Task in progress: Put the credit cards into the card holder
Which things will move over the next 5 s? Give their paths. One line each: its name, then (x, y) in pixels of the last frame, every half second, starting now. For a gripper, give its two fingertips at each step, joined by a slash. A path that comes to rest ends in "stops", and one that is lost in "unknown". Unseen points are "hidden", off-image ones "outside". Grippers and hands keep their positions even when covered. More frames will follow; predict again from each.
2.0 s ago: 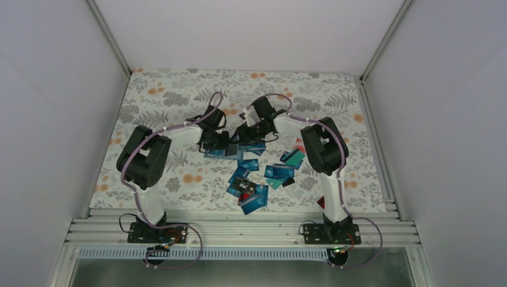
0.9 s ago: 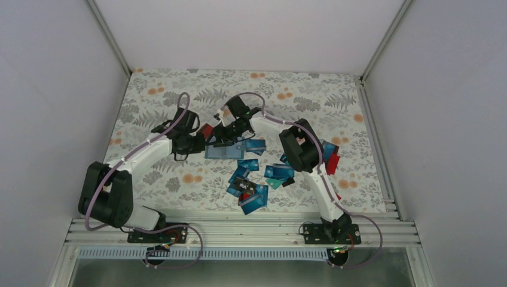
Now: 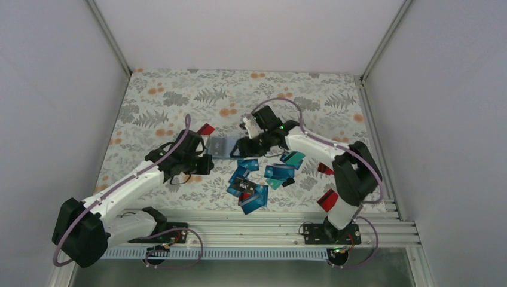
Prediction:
blue credit card: (253, 205) (253, 205) (253, 205) (254, 205) (256, 206) (258, 207) (259, 206) (259, 207) (259, 206) (261, 204) (265, 197)
robot's left gripper: (212, 165)/(213, 165) (227, 185)/(229, 185) (237, 193)/(239, 193) (246, 197)/(248, 198) (256, 203)/(257, 203) (257, 198)/(258, 199) (250, 204)/(251, 205) (257, 207)/(259, 207) (252, 201)/(254, 202) (250, 207)/(252, 208) (259, 209)/(261, 210)
robot's right gripper: (231, 156)/(241, 156) (252, 178)/(263, 178) (253, 202)/(264, 206) (253, 204)/(264, 210) (255, 203)/(265, 208) (259, 205)/(270, 210) (257, 206)/(268, 210) (257, 206)/(267, 210) (261, 211)/(271, 216) (258, 212)/(269, 216) (264, 213)/(268, 216)

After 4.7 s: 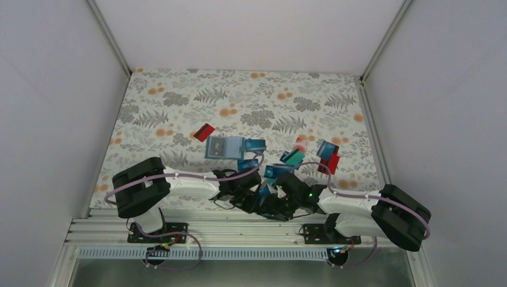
black credit card: hidden (244, 192) (244, 192) (244, 193) (244, 193) (242, 196) (233, 204) stops
blue credit card: (263, 200) (266, 195) (274, 177) (273, 167) hidden hidden hidden hidden (273, 165) stops
blue credit card: hidden hidden (240, 182) (240, 182) (241, 182) (241, 183) (238, 191) stops
blue credit card: hidden (237, 193) (237, 193) (237, 193) (236, 193) (235, 194) (228, 200) stops
robot's left gripper: (257, 209)/(259, 210) (260, 204)/(262, 205) (236, 173)/(239, 173) (230, 179)/(235, 180) (234, 180)/(239, 181) (238, 180)/(243, 181) (237, 183)/(242, 184) (235, 187)/(240, 188) stops
robot's right gripper: (258, 212)/(267, 217) (264, 208)/(264, 208) (266, 167)/(273, 171) (264, 174)/(279, 180) (248, 176)/(259, 178) (242, 184)/(250, 184) (237, 196)/(244, 195) (249, 200)/(261, 199) (256, 216)/(268, 217) (252, 216)/(261, 219) (256, 213)/(257, 213)

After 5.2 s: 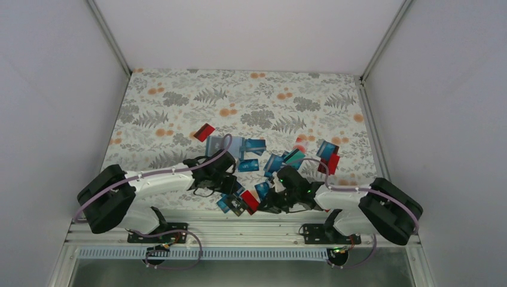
red credit card: (250, 202) (250, 202) (250, 201) (249, 199) (249, 198) (250, 197) (250, 194) (251, 187) (252, 178) stops
robot's left gripper: (233, 187)/(237, 188) (234, 182)/(239, 183) (230, 188)/(235, 189) (236, 191)/(241, 192) (239, 193)/(243, 194) (240, 196)/(244, 197) (240, 197)/(244, 199) (232, 186)/(237, 188) (218, 151)/(226, 152) (216, 157)/(225, 159) (219, 179)/(228, 181)
robot's right gripper: (258, 208)/(259, 208) (260, 206)/(266, 209) (253, 213)/(261, 217) (245, 210)/(252, 215) (245, 208)/(250, 213) (249, 207)/(250, 208) (251, 204)/(252, 205) (256, 196)/(256, 197) (257, 154)/(258, 155) (243, 178)/(249, 178) (234, 213)/(246, 212)

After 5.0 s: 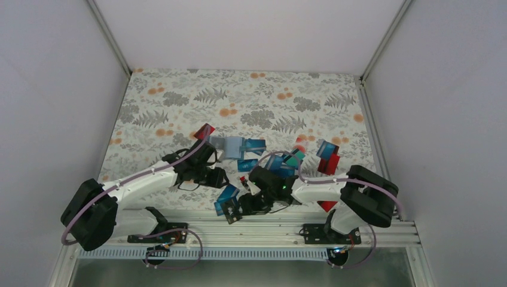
black credit card: (231, 211) (229, 210) (227, 210) (236, 204) (239, 191) (238, 166) (234, 142) (233, 133) (232, 128) stops
robot's left gripper: (219, 181)/(228, 182) (219, 193)/(228, 194) (219, 195)/(228, 195) (221, 181)/(229, 181) (219, 167)/(228, 167) (214, 152)/(221, 150) (220, 141)/(225, 139) (225, 136)/(228, 134) (227, 133)/(229, 131) stops
robot's right gripper: (234, 214)/(246, 214) (232, 219)/(242, 219) (235, 215)/(236, 216) (243, 212)/(243, 212) (247, 195)/(247, 195) (244, 168)/(245, 168) (241, 147)/(242, 147) (240, 135)/(240, 135) stops

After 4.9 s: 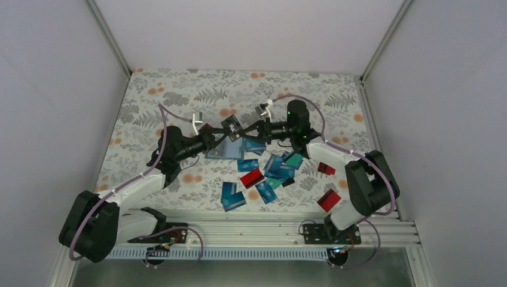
black credit card: (232, 128) (232, 126) (216, 127) (208, 129) (211, 135) (219, 140) (219, 141) (222, 142) stops
robot's left gripper: (228, 132)/(229, 131) (228, 129)/(228, 128) (209, 127)/(209, 127) (203, 130)/(203, 130) (208, 136)/(208, 136) (216, 140)/(216, 140) (217, 141)/(217, 141) (220, 142)/(220, 142) stops
robot's right gripper: (240, 134)/(240, 134) (239, 135)/(240, 137) (240, 139)/(245, 142) (240, 144)/(246, 147) (241, 148)/(246, 151) stops

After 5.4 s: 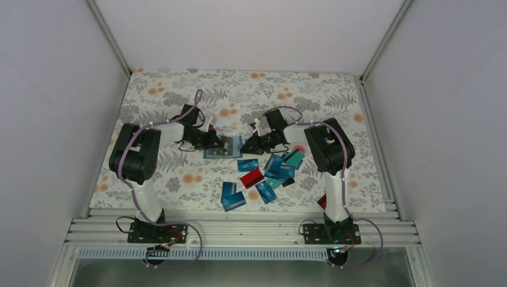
robot's left gripper: (222, 146)/(223, 145) (226, 145)/(226, 145) (228, 146)/(229, 145) (226, 148)/(232, 146) (219, 144)/(227, 143) (222, 144)/(222, 144) (222, 148)/(223, 148) (222, 147)/(222, 147) (199, 144)/(200, 144) (202, 153)/(203, 153) (220, 176)/(227, 178)
robot's right gripper: (241, 151)/(242, 152) (241, 152)/(242, 152) (242, 151)/(243, 152) (242, 151)/(243, 152) (242, 147)/(246, 148) (236, 149)/(240, 151) (234, 149)/(238, 151) (227, 146)/(232, 147) (211, 149)/(216, 150) (207, 151)/(214, 152) (239, 175)/(247, 175)

